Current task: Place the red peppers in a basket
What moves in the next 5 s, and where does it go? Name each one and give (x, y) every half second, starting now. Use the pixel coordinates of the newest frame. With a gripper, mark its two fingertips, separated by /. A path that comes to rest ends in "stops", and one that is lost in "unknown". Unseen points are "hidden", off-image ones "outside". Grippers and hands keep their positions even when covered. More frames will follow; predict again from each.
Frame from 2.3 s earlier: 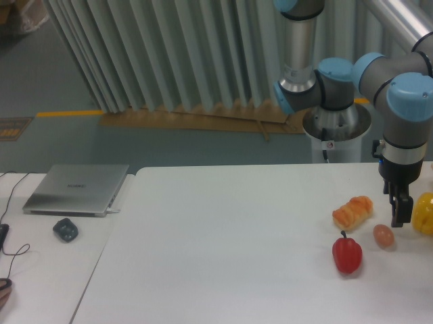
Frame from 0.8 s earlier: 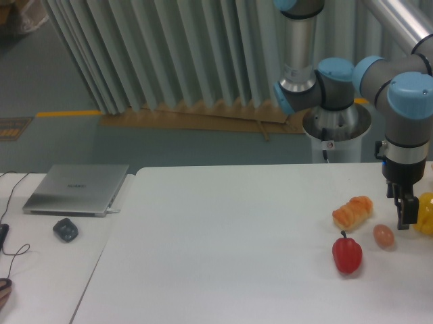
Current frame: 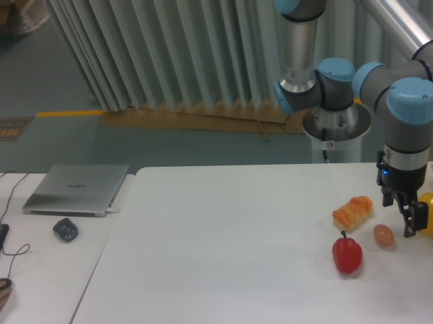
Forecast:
gripper: (409, 236)/(388, 207) (411, 242)/(380, 218) (417, 256)/(378, 236) (397, 266)/(383, 236) (380, 274)/(381, 242) (354, 263)/(368, 233) (367, 255)/(376, 226) (349, 270)/(367, 242) (339, 271)/(360, 244) (345, 271)/(369, 245) (345, 267)/(370, 242)

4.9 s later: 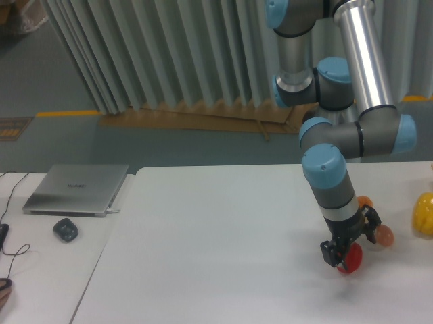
red bell pepper: (347, 254) (348, 254) (349, 254) (350, 254) (350, 255) (349, 255) (350, 256) (357, 255) (365, 253) (380, 247) (400, 234)
gripper: (346, 268)/(372, 243) (334, 266)/(359, 241) (337, 266)/(362, 240) (347, 267)/(368, 243) (341, 267)/(360, 242) (338, 269)/(358, 244) (344, 266)/(358, 247) (348, 263)/(358, 249) (358, 261)/(366, 248) (376, 253)/(381, 242) (398, 241)/(402, 230)

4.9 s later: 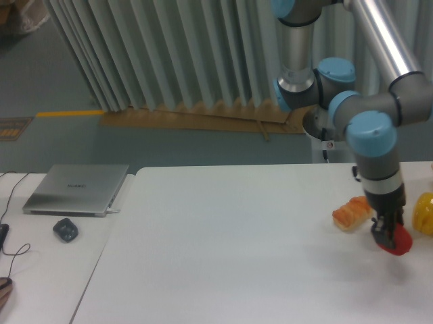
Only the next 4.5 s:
red bell pepper: (395, 238) (415, 220) (426, 209) hidden hidden hidden hidden hidden hidden hidden
gripper: (391, 244)/(395, 233) (412, 228)/(414, 218) outside outside outside outside outside outside outside outside

